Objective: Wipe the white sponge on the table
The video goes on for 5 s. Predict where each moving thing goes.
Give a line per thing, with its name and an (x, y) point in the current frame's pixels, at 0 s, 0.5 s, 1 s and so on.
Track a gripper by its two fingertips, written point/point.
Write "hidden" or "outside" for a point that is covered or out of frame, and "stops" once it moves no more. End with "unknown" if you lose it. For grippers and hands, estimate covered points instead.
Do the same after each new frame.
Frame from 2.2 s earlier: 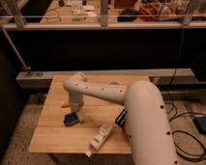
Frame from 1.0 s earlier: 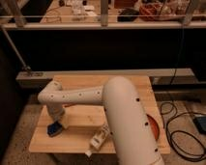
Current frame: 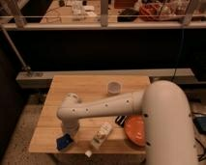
blue and white sponge: (65, 143) (74, 139) (78, 134) (74, 126) (68, 120) (61, 126) (59, 133) (65, 139) (73, 138) (79, 131) (75, 126)
robot's right gripper: (71, 139)/(70, 138) (80, 140)/(79, 139) (87, 128)/(86, 127) (83, 118)/(83, 117) (73, 116)/(72, 115) (64, 119)/(63, 119) (62, 129)/(61, 129) (70, 135)/(69, 134) (79, 135)/(77, 134) (85, 128)/(84, 127) (86, 117)/(85, 116)

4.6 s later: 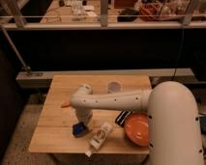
blue and white sponge: (80, 130) (74, 124) (68, 119) (65, 125) (61, 133) (61, 141) (72, 141) (79, 134) (77, 124) (72, 121) (65, 127)
robot's right gripper: (86, 126)/(85, 125) (85, 116)/(84, 115) (75, 114)/(74, 113) (63, 117)/(62, 117) (61, 126)/(60, 126) (66, 135)/(65, 135) (76, 137)/(75, 137) (84, 130)/(83, 129) (83, 120)/(82, 119) (75, 114)/(74, 113) (65, 117)/(64, 117)

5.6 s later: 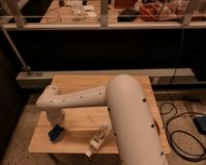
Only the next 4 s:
blue and white sponge: (56, 134) (62, 134) (67, 134) (72, 135) (80, 125) (74, 119) (64, 119) (58, 127) (54, 132)
robot's right gripper: (61, 128)/(60, 128) (67, 133)/(66, 133) (70, 134)/(69, 133) (77, 131)/(76, 130) (87, 121)/(86, 120) (81, 115)/(80, 115) (68, 115)/(67, 114) (61, 123)/(60, 122) (60, 127)/(59, 127)

